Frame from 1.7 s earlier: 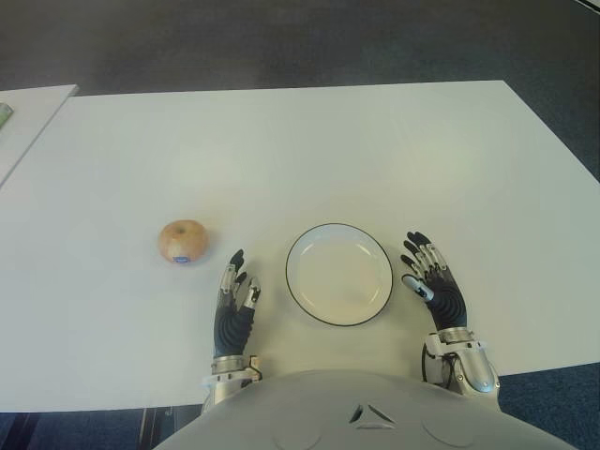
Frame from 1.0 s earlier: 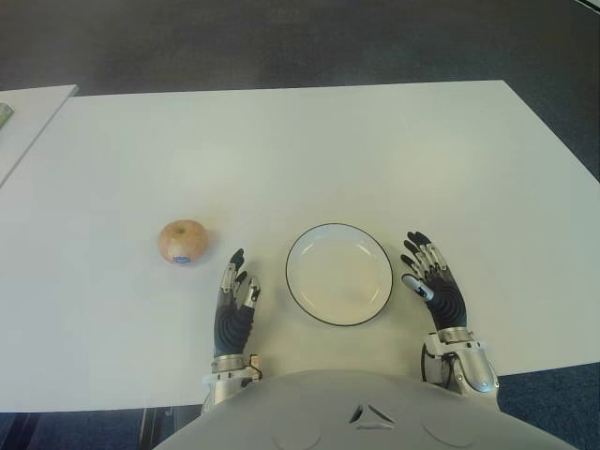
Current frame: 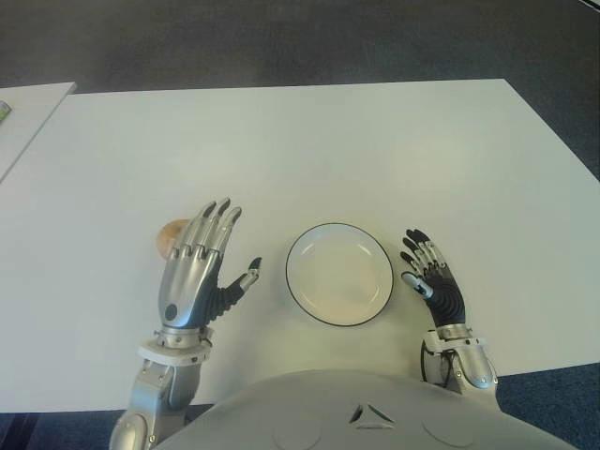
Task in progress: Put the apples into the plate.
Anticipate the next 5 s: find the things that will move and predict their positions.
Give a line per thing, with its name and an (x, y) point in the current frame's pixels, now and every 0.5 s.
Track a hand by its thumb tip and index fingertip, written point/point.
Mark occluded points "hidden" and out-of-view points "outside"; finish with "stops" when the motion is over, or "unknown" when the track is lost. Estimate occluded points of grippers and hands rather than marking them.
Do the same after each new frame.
red-yellow apple: (183, 242) (183, 242) (183, 242) (183, 241) (185, 240) (185, 239) (185, 238) (184, 232) (184, 226) stops
left robot hand: (260, 258)/(240, 208) (240, 259)/(231, 202) (223, 259)/(222, 198) (216, 259)/(215, 204) (216, 261)/(215, 209) (217, 259)/(216, 207) (221, 257)/(216, 205) (217, 252)/(211, 202) (219, 245)/(204, 208) stops
right robot hand: (402, 274)/(415, 230) (403, 271)/(416, 227) (404, 268)/(416, 225) (407, 269)/(418, 225) (408, 271)/(419, 227) (408, 271)/(421, 227) (412, 273)/(426, 229) (416, 274)/(430, 229) (422, 274)/(437, 230) (430, 273)/(444, 231) (437, 272)/(449, 231)

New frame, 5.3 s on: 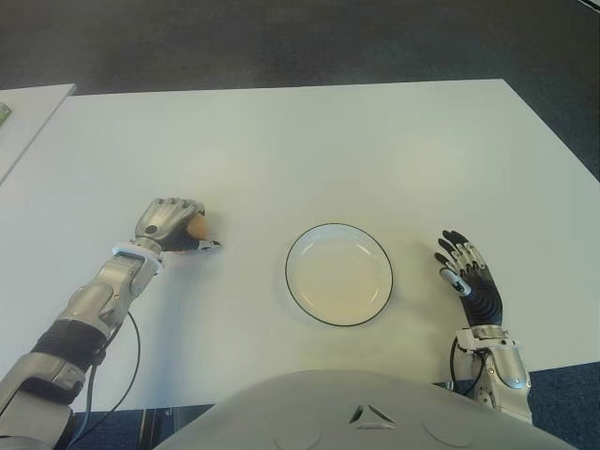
red-yellow apple: (186, 226) (194, 233) (199, 188) (242, 200) (311, 241) (343, 256) (347, 254) (352, 251) (350, 261) (353, 268) (360, 270)
left robot hand: (220, 245)/(204, 213) (231, 253)/(215, 220) (242, 216)/(224, 170) (281, 235)/(271, 182) (338, 282)/(345, 222) (363, 302)/(376, 243) (368, 296)/(379, 239) (373, 291)/(382, 236) (377, 289)/(384, 231) (368, 275)/(368, 217) (339, 243)/(325, 189)
right robot hand: (441, 271)/(451, 232) (443, 270)/(447, 232) (443, 268)/(446, 229) (441, 267)/(444, 228) (436, 265)/(440, 227) (430, 265)/(435, 226) (423, 265)/(431, 226) (417, 266)/(427, 226) (415, 267)/(426, 226) stops

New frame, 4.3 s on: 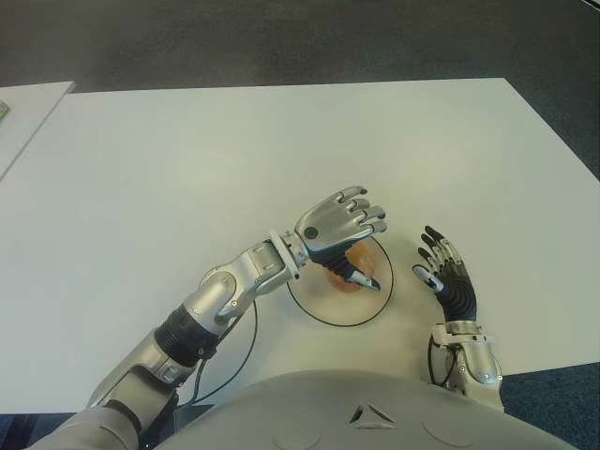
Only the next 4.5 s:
red-yellow apple: (350, 267) (357, 270) (365, 272) (370, 277) stops
left robot hand: (380, 288)/(385, 228) (351, 256)/(342, 200) (322, 224)/(300, 173) (281, 198)/(247, 160) (255, 243)/(237, 210) (240, 267)/(231, 238) (242, 261)/(237, 233) (246, 260)/(245, 227) stops

